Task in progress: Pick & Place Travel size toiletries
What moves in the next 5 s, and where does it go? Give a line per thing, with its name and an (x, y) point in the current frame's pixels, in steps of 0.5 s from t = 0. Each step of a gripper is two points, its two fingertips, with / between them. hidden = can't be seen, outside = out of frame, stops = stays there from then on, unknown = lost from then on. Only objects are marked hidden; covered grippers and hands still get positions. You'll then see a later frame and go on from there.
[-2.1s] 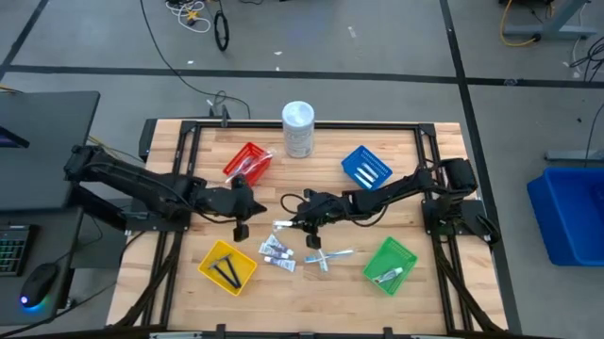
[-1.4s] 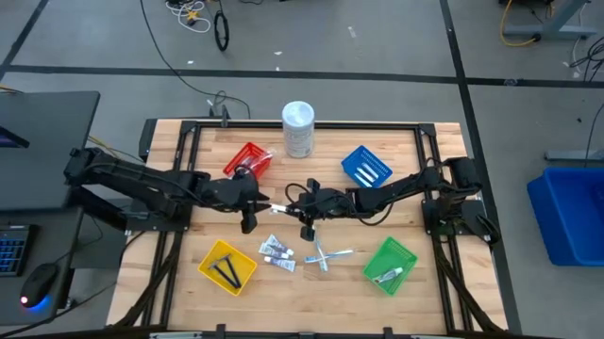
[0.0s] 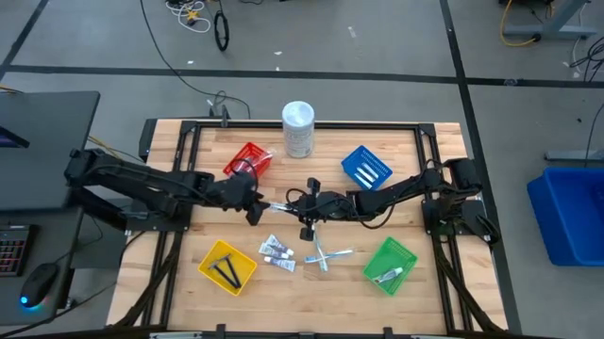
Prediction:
small white toiletry tube: (280, 206) (279, 204) (277, 202) (276, 202) (276, 202) (276, 202) (275, 204) (275, 200) (276, 194) stops
robot's left gripper: (264, 197)/(270, 206) (269, 197)/(276, 204) (272, 199)/(278, 205) (274, 202)/(277, 206) (275, 203)/(276, 205) (275, 204)/(275, 205) (273, 205)/(273, 205) (266, 191)/(266, 192) (268, 190)/(269, 191) (275, 192)/(275, 192) (276, 192)/(277, 193)
robot's right gripper: (286, 210)/(287, 206) (285, 210)/(286, 205) (281, 206)/(282, 201) (282, 205)/(283, 200) (282, 205)/(283, 200) (282, 205)/(283, 200) (281, 206)/(284, 192) (286, 201)/(289, 189) (289, 202)/(291, 194) (288, 203)/(292, 187) (286, 202)/(290, 186)

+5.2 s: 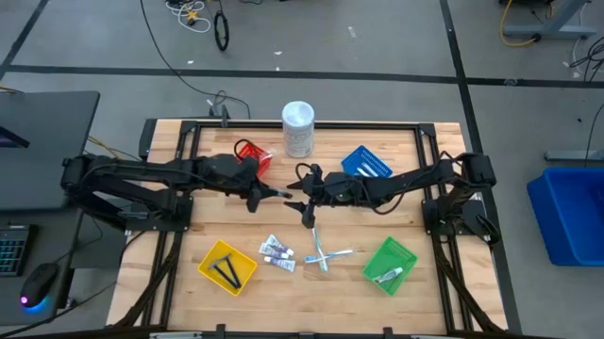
small white toiletry tube: (281, 194) (279, 195) (277, 196) (278, 196) (280, 196) (286, 198) (298, 190) (319, 178) (351, 167) (368, 168) (371, 170)
robot's left gripper: (277, 192)/(277, 193) (279, 194)/(280, 195) (280, 195)/(280, 195) (280, 194)/(281, 196) (278, 192)/(281, 198) (270, 188)/(272, 194) (269, 187)/(269, 189) (270, 186)/(270, 186) stops
robot's right gripper: (284, 203)/(287, 187) (284, 201)/(286, 190) (285, 202)/(286, 197) (285, 202)/(286, 198) (285, 201)/(286, 199) (289, 204)/(290, 201) (303, 194)/(303, 192) (319, 181)/(320, 179) (348, 168)/(349, 167) (369, 171)/(370, 169) (365, 175)/(371, 168)

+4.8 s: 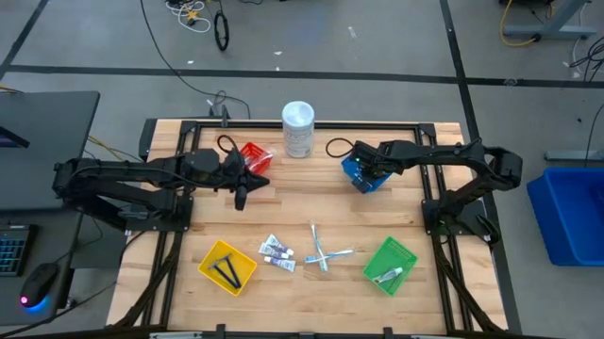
robot's right gripper: (368, 173)/(371, 170) (360, 176)/(369, 165) (344, 175)/(351, 164) (334, 204)/(340, 191) (333, 224)/(341, 212) (327, 250)/(327, 233) (332, 256)/(329, 243) (325, 265)/(320, 249) (319, 261)/(312, 245) (324, 272)/(315, 258) (331, 279)/(319, 266)

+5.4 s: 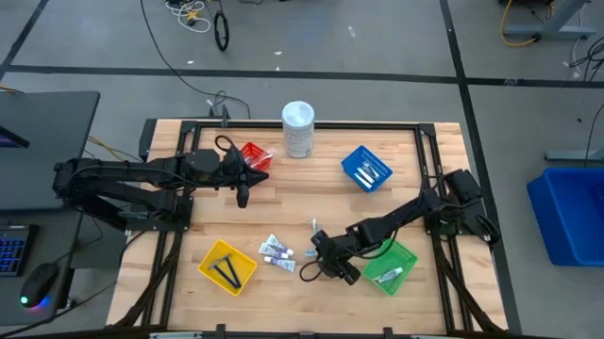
wrapped teal toothbrush: (319, 243) (318, 241) (318, 241) (318, 240) (317, 237) (316, 236) (315, 232) (313, 228) (311, 220) (307, 206) (305, 190)
robot's right gripper: (328, 273)/(317, 261) (327, 273)/(317, 261) (332, 271)/(320, 262) (330, 262)/(320, 257) (329, 258)/(319, 253) (326, 256)/(322, 254) (322, 256)/(318, 254) (307, 249)/(304, 247) (300, 245)/(297, 242) (296, 225)/(294, 222) (286, 198)/(285, 195)

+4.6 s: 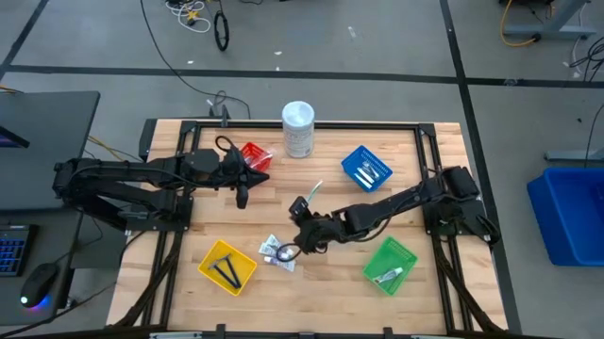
wrapped teal toothbrush: (306, 202) (305, 187) (304, 172) (299, 160) (292, 162) (288, 169) (286, 175) (284, 181) stops
robot's left gripper: (269, 177)/(270, 177) (270, 176)/(270, 177) (271, 174)/(271, 175) (271, 174)/(271, 175) (273, 180)/(273, 181) (274, 176)/(273, 184) (286, 182)/(283, 196) (289, 187)/(286, 196) (288, 190)/(287, 193) stops
robot's right gripper: (294, 220)/(292, 218) (285, 190)/(284, 186) (291, 168)/(292, 163) (290, 151)/(293, 147) (290, 151)/(293, 147) (283, 165)/(285, 161) (282, 169)/(284, 165) (282, 170)/(283, 165) (282, 169)/(284, 165) (282, 170)/(284, 164) (283, 176)/(288, 159)

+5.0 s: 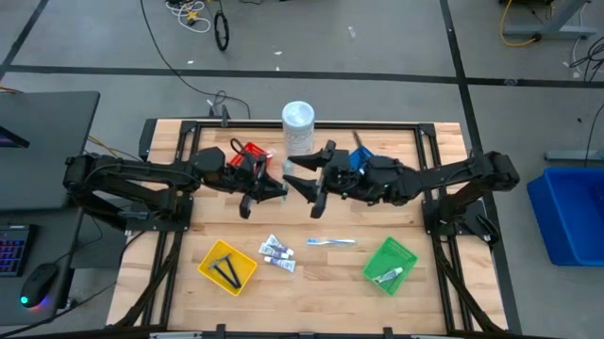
wrapped teal toothbrush: (286, 180) (282, 174) (274, 164) (267, 150) (261, 149) (253, 150) (242, 148) (243, 149) (248, 149) (251, 151) (252, 153)
robot's left gripper: (288, 189)/(288, 192) (287, 183)/(287, 185) (279, 172)/(279, 174) (271, 157)/(271, 159) (263, 160)/(264, 162) (247, 162)/(249, 164) (237, 159)/(239, 160) (241, 161)/(242, 162) (244, 160)/(246, 161) (246, 163)/(249, 164) (247, 163)/(250, 164)
robot's right gripper: (283, 176)/(288, 159) (305, 161)/(311, 145) (309, 176)/(313, 166) (311, 180)/(314, 172) (312, 178)/(314, 173) (312, 178)/(314, 173) (313, 178)/(314, 174) (311, 179)/(313, 175) stops

